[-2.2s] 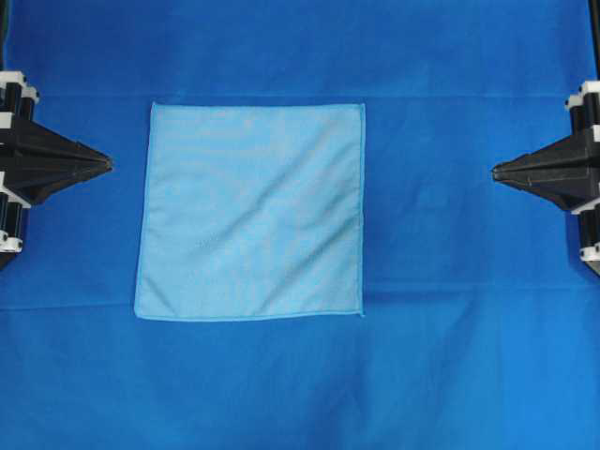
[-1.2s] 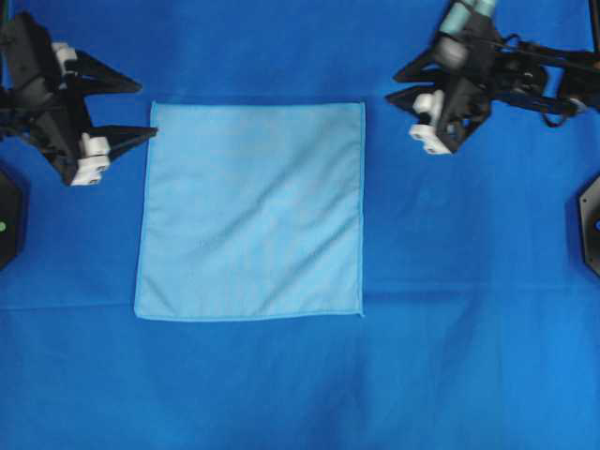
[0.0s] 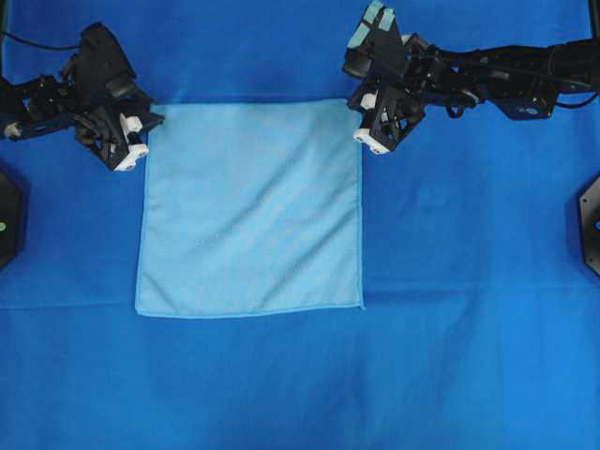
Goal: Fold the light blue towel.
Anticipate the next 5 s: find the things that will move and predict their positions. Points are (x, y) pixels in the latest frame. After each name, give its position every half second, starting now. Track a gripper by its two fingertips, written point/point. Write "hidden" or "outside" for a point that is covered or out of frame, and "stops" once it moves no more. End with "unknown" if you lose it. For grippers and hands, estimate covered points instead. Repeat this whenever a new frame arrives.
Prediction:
light blue towel: (251, 207) (251, 205) (251, 202) (250, 230) (248, 249) (248, 255) (250, 256) (251, 257) (251, 256) (251, 250) (249, 230)
robot's left gripper: (153, 97)/(165, 119) (160, 103)/(162, 110) (152, 97)/(155, 104) (146, 184)/(147, 192) (145, 279)/(143, 287) (154, 298)/(153, 306) (156, 274)/(147, 323) (154, 209)/(153, 256) (161, 194)/(165, 237) (159, 207)/(160, 220) (150, 198)/(151, 206)
robot's right gripper: (350, 108)/(358, 92) (354, 98)/(361, 84) (350, 96)/(357, 81) (344, 183)/(348, 167) (347, 270)/(349, 253) (348, 283)/(350, 265) (346, 299)/(349, 244) (337, 235)/(347, 183) (339, 215)/(354, 169) (347, 203)/(352, 188) (349, 191)/(353, 175)

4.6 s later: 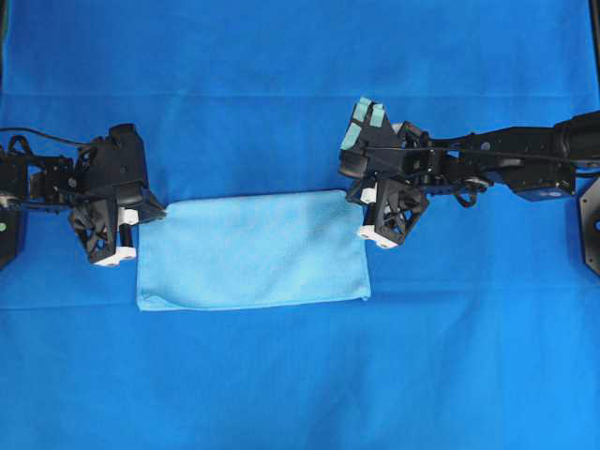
light blue towel: (251, 250) (248, 224) (253, 205) (258, 187) (279, 166) (309, 156) (341, 164) (385, 173) (405, 187) (360, 184) (350, 181)
robot's left gripper: (159, 210)/(160, 217) (146, 191)/(147, 199) (120, 169)/(121, 178) (126, 178)/(126, 188) (185, 234)/(184, 244) (296, 259)/(294, 271) (333, 266)/(330, 277) (412, 283)/(409, 294) (436, 287)/(434, 297) (339, 276)/(338, 285) (334, 276)/(333, 286)
robot's right gripper: (349, 205)/(353, 189) (350, 185)/(355, 168) (361, 167)/(366, 148) (361, 149)/(366, 130) (337, 59)/(346, 42) (321, 23)/(331, 7) (319, 29)/(329, 12) (381, 45)/(391, 30) (386, 67)/(396, 52) (321, 63)/(329, 48) (311, 64)/(319, 48)

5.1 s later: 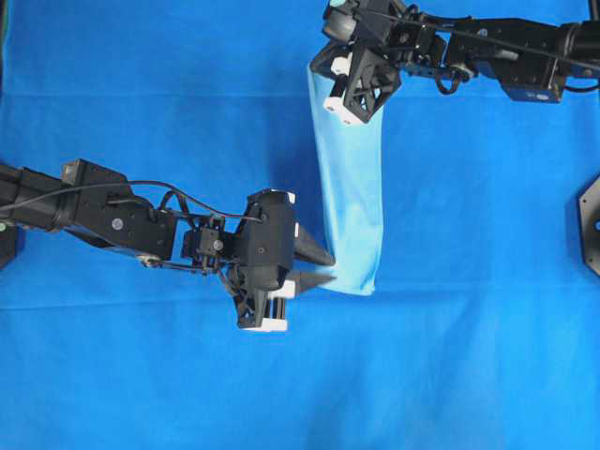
light blue towel: (350, 181) (333, 189) (326, 192) (326, 192) (326, 192) (326, 192) (326, 192) (326, 191) (327, 182) (327, 182) (324, 162)
robot's left gripper: (334, 273)/(333, 289) (341, 250)/(331, 314) (264, 219)/(251, 287) (164, 139)/(159, 209) (150, 129)/(149, 197) (172, 97)/(180, 161) (252, 54)/(271, 105) (278, 62)/(297, 107) (289, 82)/(293, 91) (289, 81)/(292, 89) (291, 50)/(294, 59)
robot's right gripper: (311, 64)/(319, 47) (309, 71)/(330, 21) (353, 72)/(376, 18) (426, 129)/(442, 69) (435, 145)/(449, 87) (402, 121)/(422, 70) (368, 85)/(393, 42) (357, 107)/(381, 67) (365, 91)/(374, 77) (368, 87)/(377, 73) (375, 64)/(385, 50)

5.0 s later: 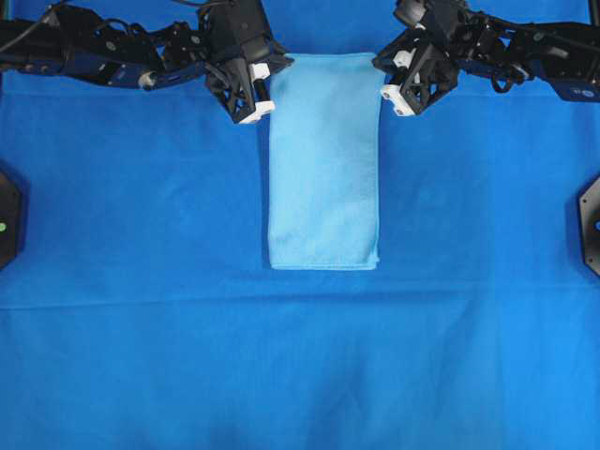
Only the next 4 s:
light blue towel: (324, 161) (325, 171) (325, 199) (324, 214) (323, 216) stops
robot's left gripper: (291, 50)/(294, 59) (296, 81)/(299, 91) (281, 174)/(281, 184) (287, 231)/(287, 241) (287, 240)/(286, 250) (283, 217)/(279, 264) (244, 200)/(239, 249) (138, 169)/(130, 224) unknown
robot's right gripper: (375, 64)/(385, 50) (373, 83)/(383, 67) (371, 177)/(376, 159) (381, 222)/(387, 205) (377, 228)/(383, 211) (358, 247)/(371, 201) (408, 236)/(414, 181) (494, 214)/(494, 151) unknown

